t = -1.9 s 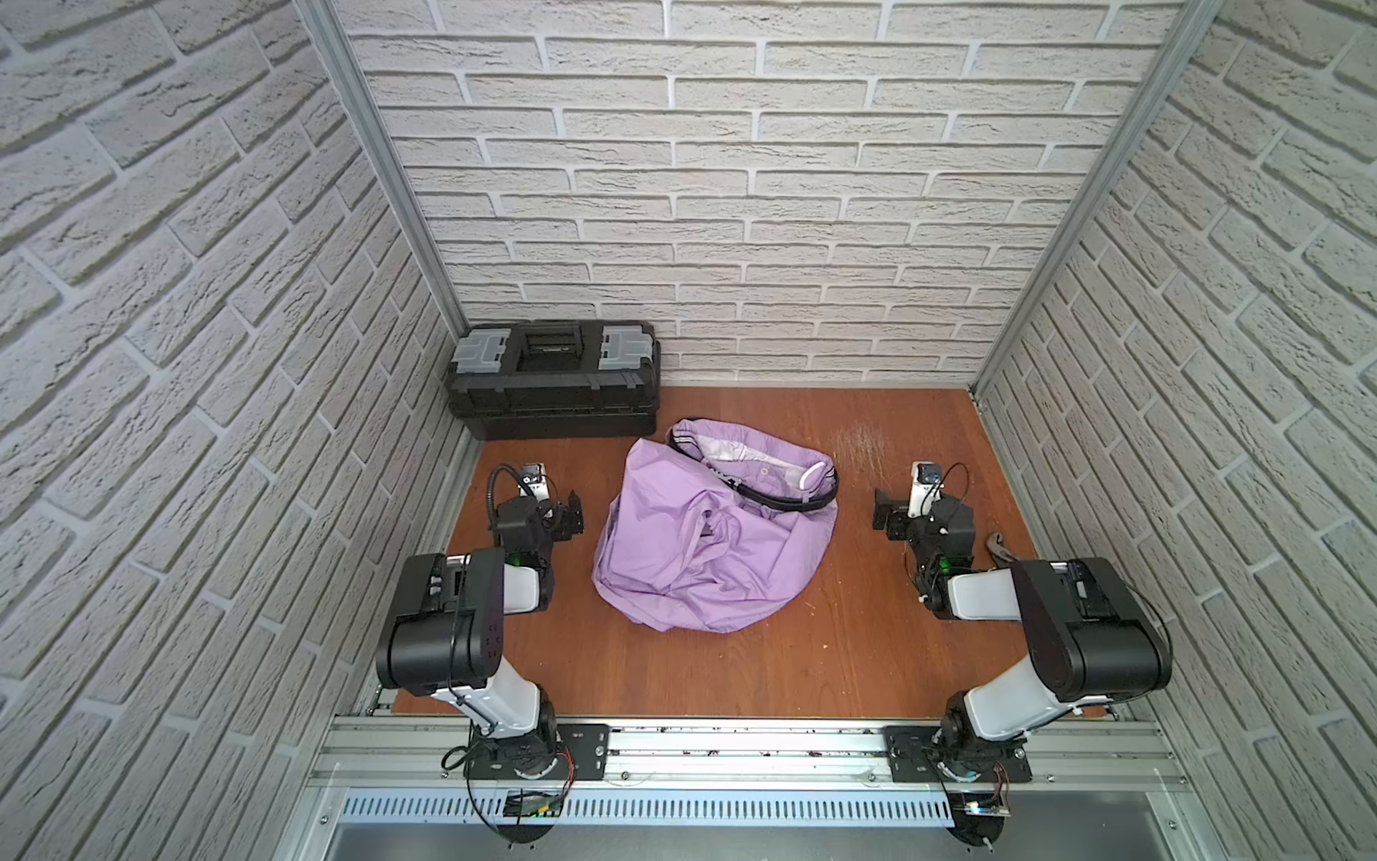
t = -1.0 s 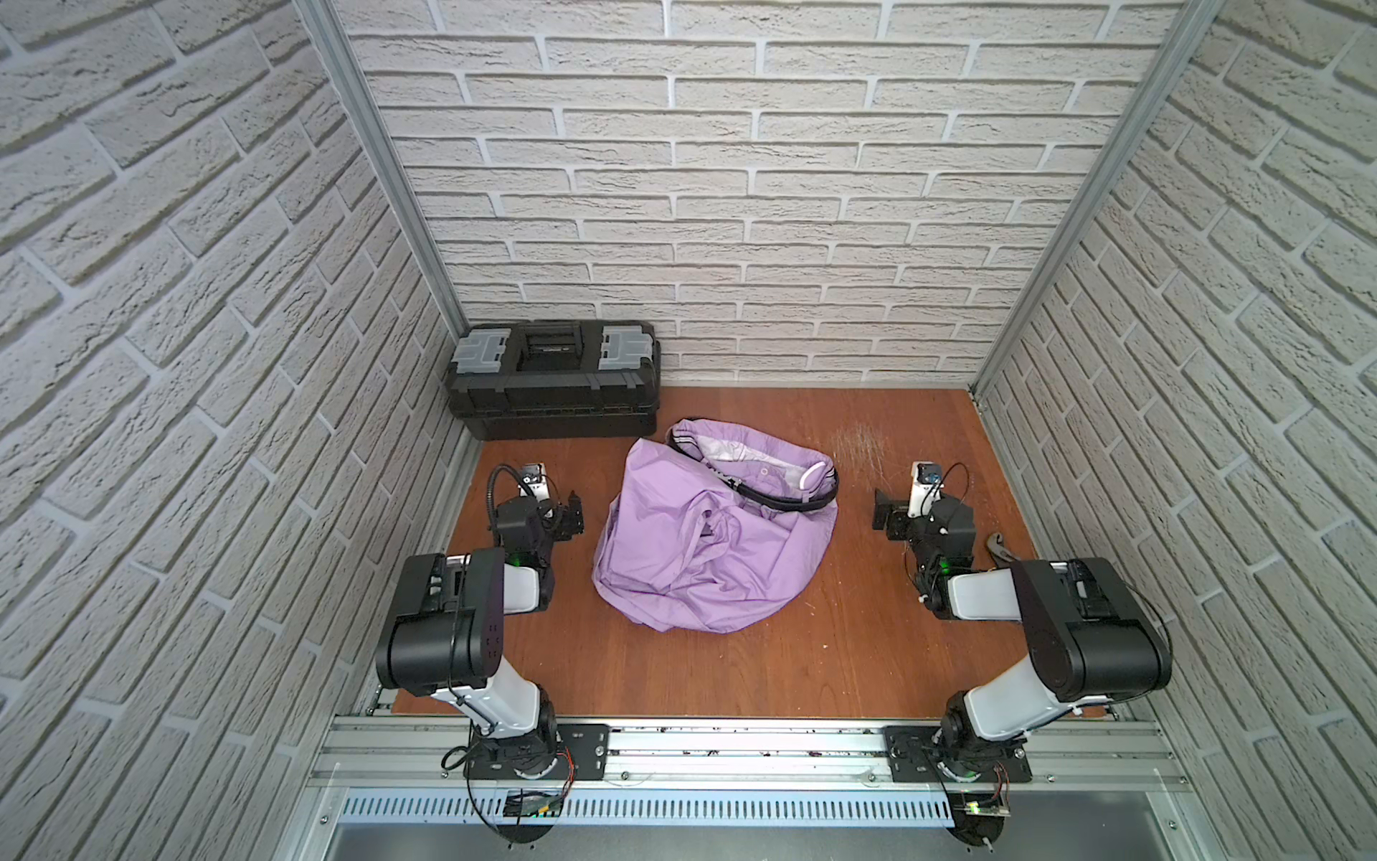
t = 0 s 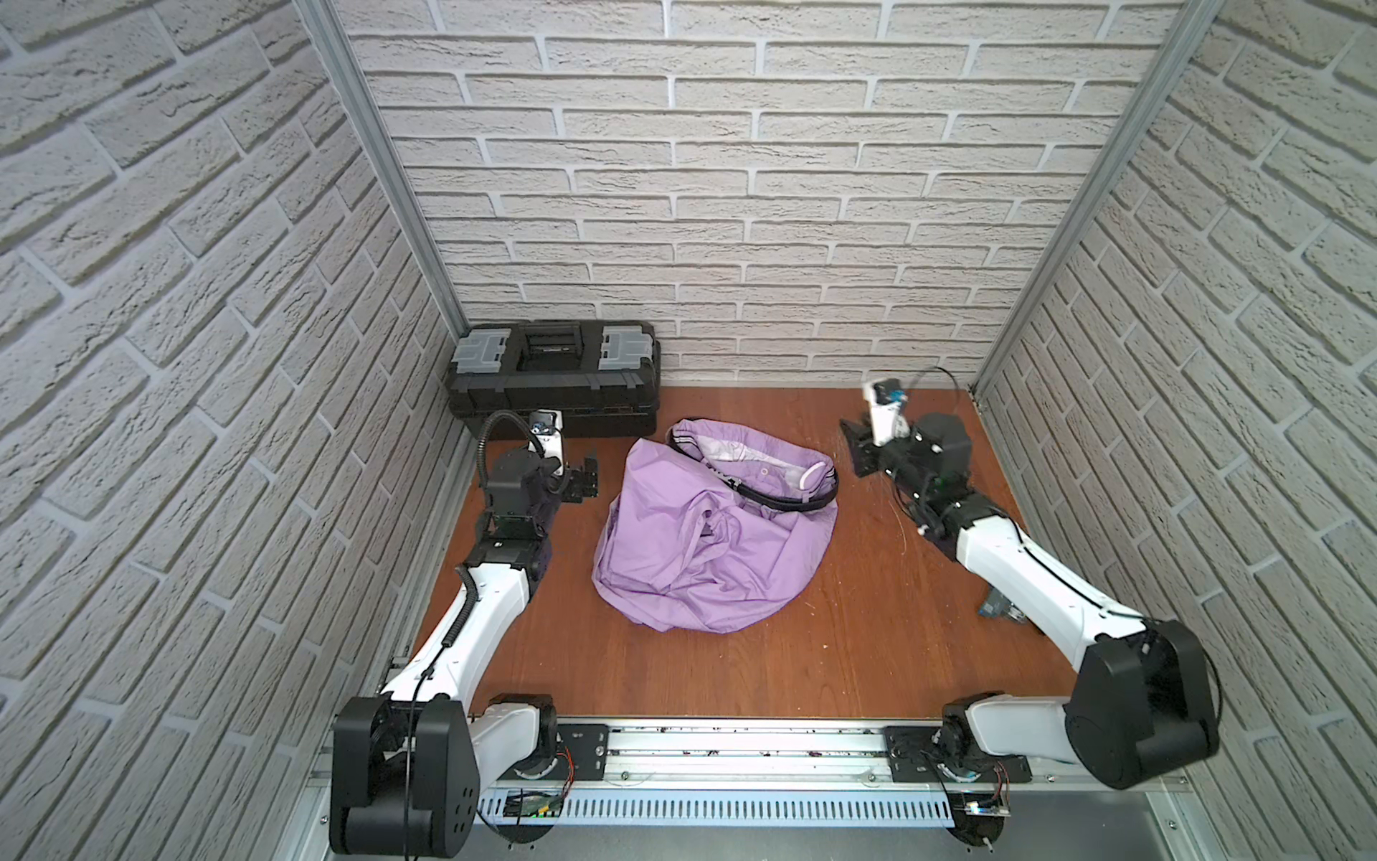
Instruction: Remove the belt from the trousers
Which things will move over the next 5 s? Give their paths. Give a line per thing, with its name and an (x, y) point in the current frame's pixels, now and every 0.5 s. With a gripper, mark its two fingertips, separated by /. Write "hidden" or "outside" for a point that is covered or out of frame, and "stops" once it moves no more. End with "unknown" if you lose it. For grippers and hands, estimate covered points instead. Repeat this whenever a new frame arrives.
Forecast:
purple trousers: (714, 530) (714, 530) (714, 531) (714, 532) (714, 534) (714, 534) (714, 534) (714, 534) (710, 521) (702, 548) (697, 552)
black belt: (751, 476) (751, 476) (751, 476) (751, 476) (751, 476) (751, 476) (751, 476) (751, 478) (767, 449) (771, 474) (774, 474)
robot's left gripper: (540, 446)/(595, 450) (645, 501)/(688, 527) (643, 505)/(677, 518) (646, 513)/(672, 516) (623, 532)/(656, 536) (615, 475)/(659, 490) (623, 470)/(667, 491) (627, 478)/(673, 503) (627, 402)/(672, 447) (679, 401)/(701, 454) (723, 408)/(733, 429)
robot's right gripper: (838, 423)/(856, 417) (706, 509)/(717, 497) (701, 526)/(717, 506) (716, 457)/(726, 445) (735, 514)/(742, 506) (737, 481)/(738, 481) (737, 500)/(746, 486) (751, 503)/(752, 502) (746, 439)/(747, 437) (740, 475)/(740, 474) (742, 475)/(742, 474)

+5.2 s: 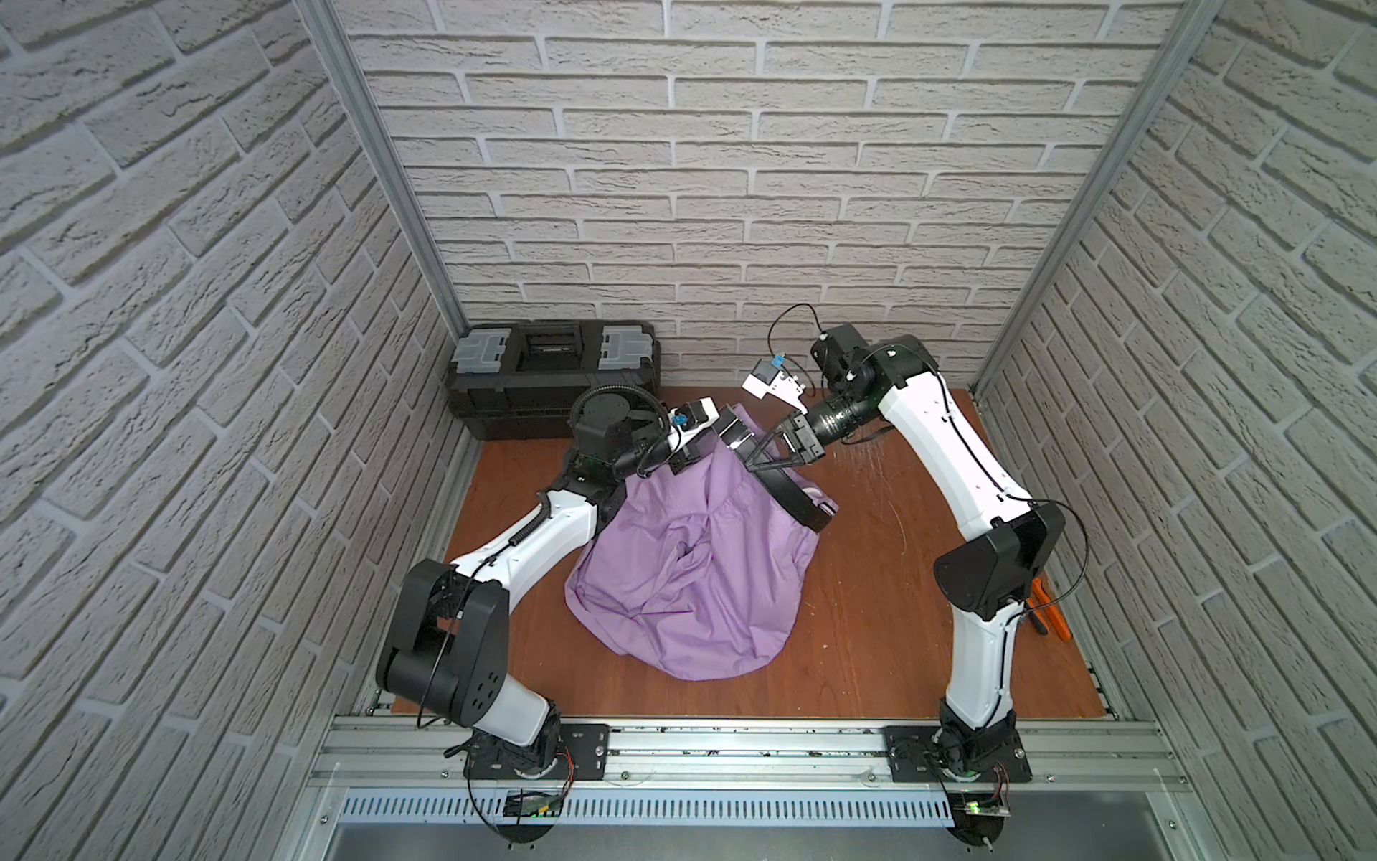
purple trousers: (695, 553) (687, 515) (678, 498) (686, 558) (687, 568) (688, 579) (689, 583) (691, 585) (682, 589) (669, 595) (665, 597)
black belt: (775, 474) (769, 403) (767, 361) (767, 452) (747, 466) (741, 465) (747, 461) (751, 459) (750, 465) (749, 477) (749, 481)
robot's left gripper: (725, 418)/(726, 420) (682, 369)/(685, 371) (713, 306)/(717, 308) (700, 437)/(703, 439) (683, 461)/(705, 473) (630, 435)/(669, 456) (665, 495)/(697, 518) (668, 451)/(705, 482) (687, 463)/(688, 464) (676, 483)/(679, 485) (683, 482)/(686, 484)
robot's right gripper: (748, 468)/(748, 466) (802, 422)/(836, 397) (756, 385)/(801, 340) (754, 445)/(768, 428) (747, 450)/(749, 446) (747, 453)/(750, 449) (757, 445)/(760, 442) (757, 447)/(760, 445) (757, 454)/(760, 451) (751, 497)/(772, 469) (714, 494)/(736, 457)

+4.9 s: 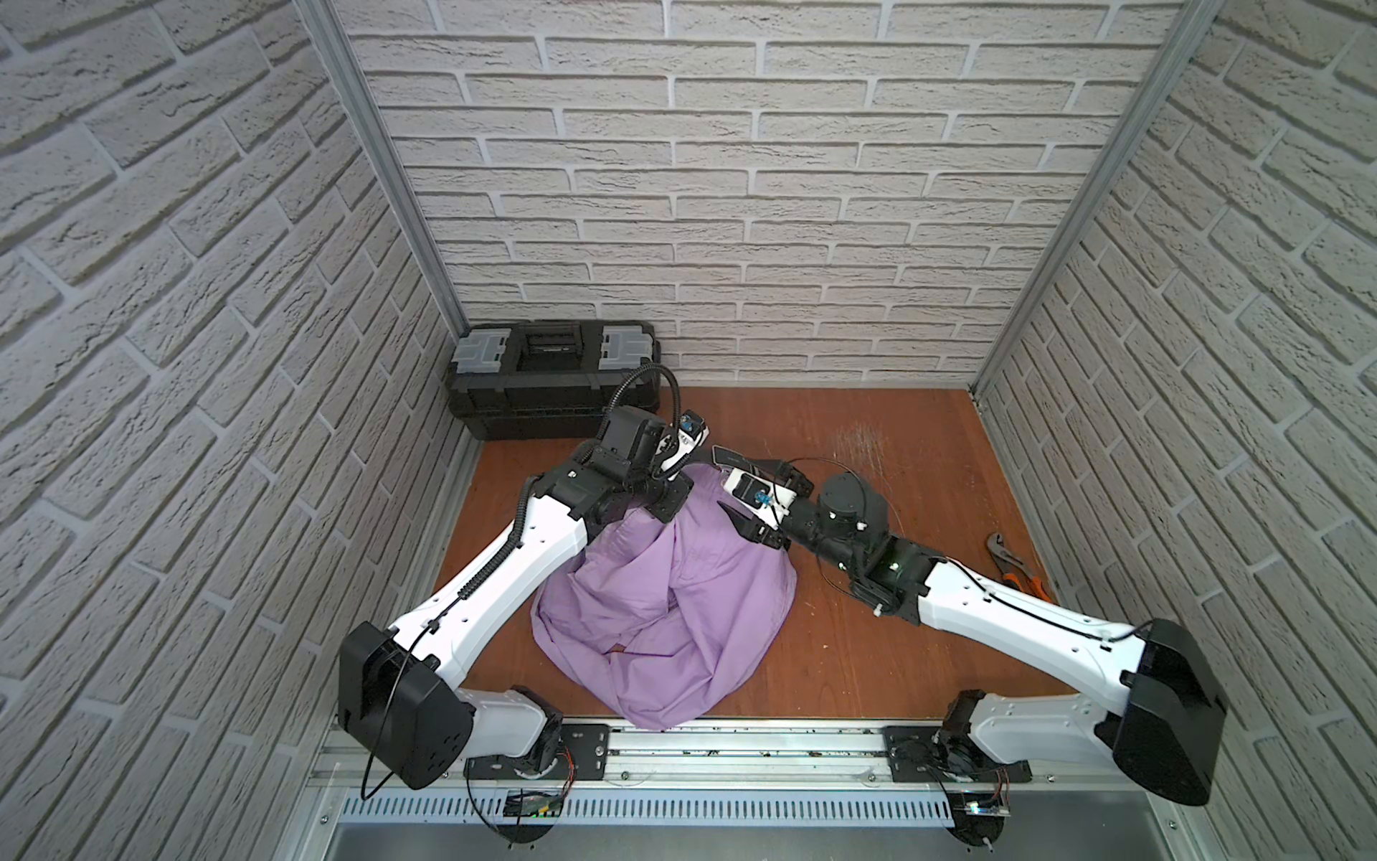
black belt: (749, 480) (747, 490) (750, 500) (759, 503) stops
robot's right gripper: (721, 500)/(744, 460) (712, 468)/(716, 461) (716, 487)/(719, 479) (716, 497)/(729, 470) (731, 483)/(743, 466) (718, 492)/(728, 475) (712, 488)/(721, 473) (713, 484)/(717, 475) (712, 480)/(712, 479) (713, 490)/(721, 479) (711, 491)/(719, 479)

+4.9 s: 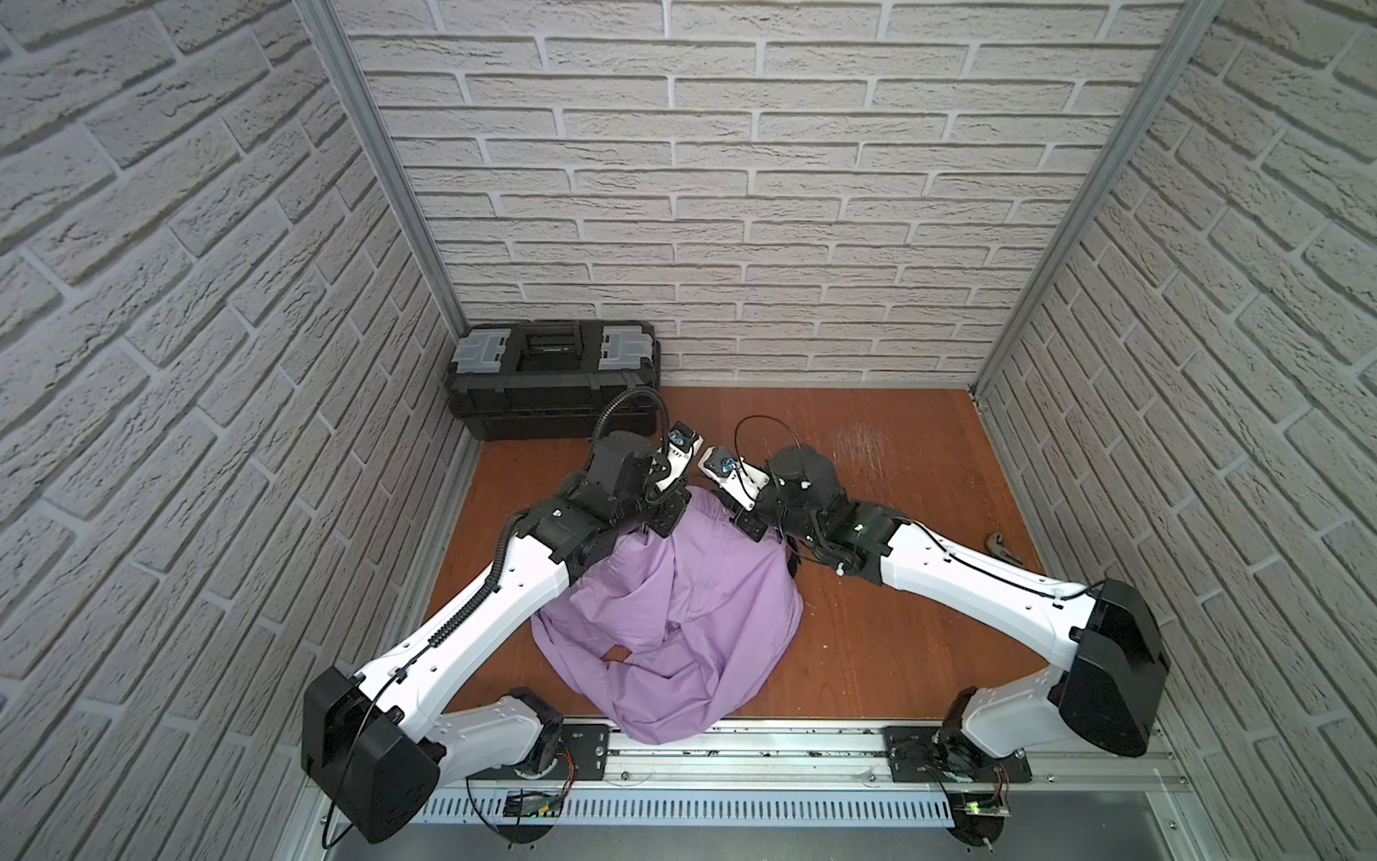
black belt: (755, 510) (755, 510) (743, 508) (740, 511) (749, 517) (757, 520) (760, 523) (763, 527) (741, 505) (720, 485) (670, 482)
robot's left gripper: (684, 483)/(686, 485) (682, 485)/(685, 487) (665, 487)/(668, 489) (650, 471)/(677, 486) (678, 468)/(702, 502) (694, 465)/(710, 496) (691, 478)/(703, 509) (704, 492)/(705, 494) (669, 463)/(671, 465) (632, 446)/(634, 447) (580, 436)/(583, 435)
robot's right gripper: (711, 492)/(720, 478) (713, 485)/(716, 480) (714, 491)/(717, 486) (717, 494)/(720, 489) (723, 493)/(726, 488) (736, 502)/(740, 497) (734, 498)/(737, 493) (737, 493)/(741, 488) (732, 488)/(735, 484) (733, 490)/(736, 486) (749, 487)/(750, 487)

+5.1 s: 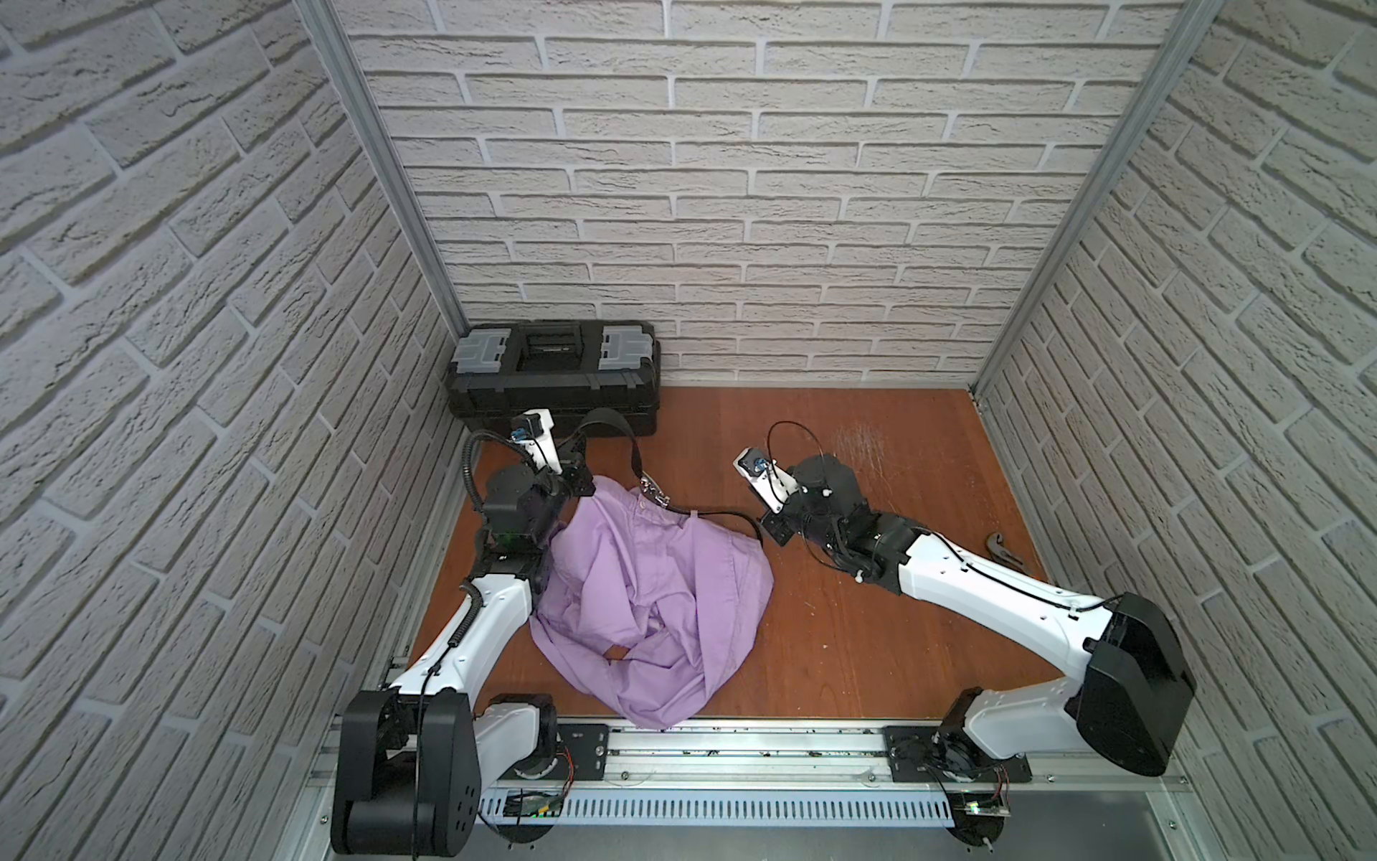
purple trousers: (648, 598) (652, 601) (652, 601) (655, 602) (661, 598) (670, 589) (692, 588) (693, 593) (693, 594) (687, 590) (675, 573)
black belt: (656, 482) (669, 474) (667, 471) (673, 460) (689, 455) (732, 466) (755, 465) (755, 476) (766, 482) (753, 471) (745, 460)
robot's left gripper: (582, 436)/(585, 435) (607, 432)/(610, 433) (608, 432)/(610, 433) (599, 431)/(602, 431) (575, 446)/(578, 445) (594, 436)/(641, 428) (672, 412)/(717, 427) (731, 490)/(772, 495) (766, 478)/(805, 483) (762, 459)/(764, 459) (745, 428)/(746, 427)
robot's right gripper: (750, 489)/(751, 488) (705, 487)/(727, 462) (672, 505)/(686, 487) (700, 488)/(706, 482) (736, 467)/(743, 462) (766, 423)/(773, 417) (759, 420)/(765, 414) (737, 444)/(745, 440) (753, 436)/(761, 433) (733, 447)/(769, 431) (769, 479)/(802, 455)

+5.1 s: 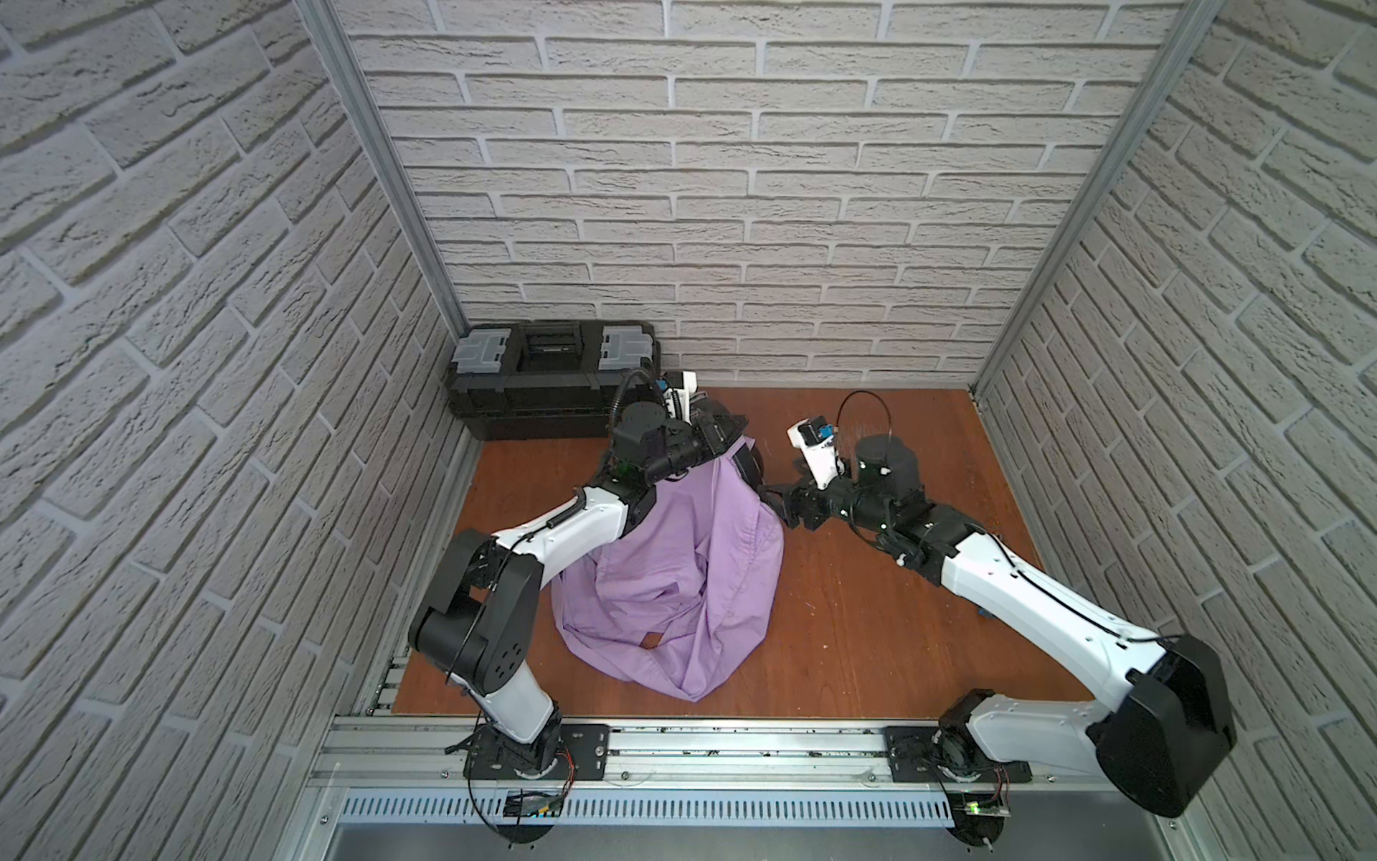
purple trousers: (673, 570) (665, 570) (663, 572) (664, 572) (662, 571) (661, 573) (665, 578) (667, 584) (671, 588) (685, 584) (721, 562)
black belt: (744, 458) (730, 451) (722, 448) (715, 440) (707, 435) (704, 436) (692, 441) (671, 429) (662, 434) (704, 446) (734, 452)
robot's left gripper: (746, 422)/(747, 421) (747, 429)/(748, 428) (727, 428)/(737, 424) (717, 417)/(718, 416) (707, 405)/(708, 404) (705, 410)/(707, 409) (664, 411)/(665, 410) (611, 365)/(612, 363) (577, 391)/(578, 390) (638, 486)/(651, 475) (652, 438)/(690, 442)
robot's right gripper: (760, 488)/(792, 464) (707, 490)/(733, 462) (708, 474)/(711, 471) (714, 486)/(722, 477) (702, 482)/(726, 452) (695, 466)/(700, 460) (700, 471)/(707, 462) (717, 501)/(725, 491) (727, 494)/(728, 493) (759, 488)/(760, 486) (799, 430)/(800, 428)

